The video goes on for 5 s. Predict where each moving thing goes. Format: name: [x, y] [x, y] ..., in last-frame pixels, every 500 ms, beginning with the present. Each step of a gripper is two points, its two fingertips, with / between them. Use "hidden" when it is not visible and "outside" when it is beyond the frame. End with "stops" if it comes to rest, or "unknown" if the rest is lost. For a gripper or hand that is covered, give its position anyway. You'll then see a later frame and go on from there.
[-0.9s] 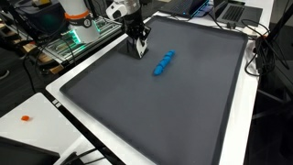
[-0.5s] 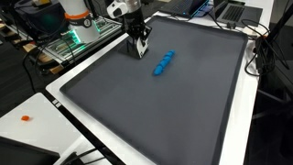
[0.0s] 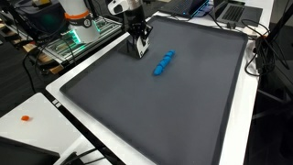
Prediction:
gripper: [144, 45]/[144, 45] [143, 45]/[144, 45] [142, 44]/[142, 44] [141, 44]/[141, 44] [140, 46]/[141, 46] [141, 48]/[142, 48] [141, 48]/[142, 48] [141, 48]/[142, 48] [132, 47]/[143, 48] [123, 30]/[142, 30] [128, 14]/[149, 9]

